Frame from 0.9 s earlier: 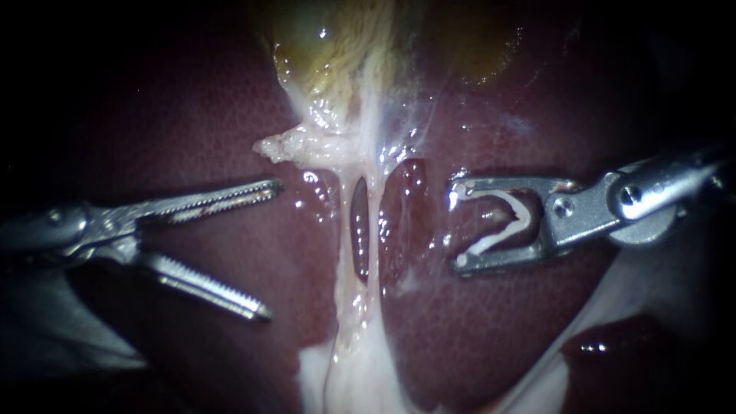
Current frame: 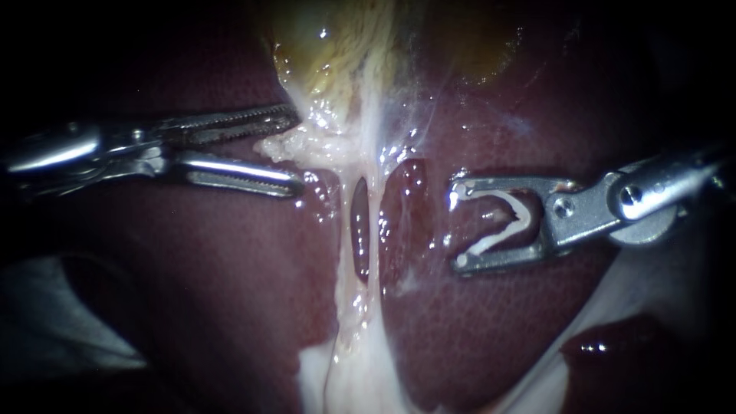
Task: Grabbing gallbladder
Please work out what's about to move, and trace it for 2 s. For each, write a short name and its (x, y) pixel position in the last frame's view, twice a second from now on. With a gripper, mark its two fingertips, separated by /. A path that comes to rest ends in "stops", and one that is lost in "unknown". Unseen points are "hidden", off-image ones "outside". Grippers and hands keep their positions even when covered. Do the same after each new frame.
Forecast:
yellow-green gallbladder: (339, 71) (343, 71) (338, 68) (333, 63) (329, 60)
left gripper: (298, 114)/(299, 189) (306, 144)/(312, 167) (289, 134)/(294, 151) (270, 120)/(274, 133) (256, 107)/(260, 120)

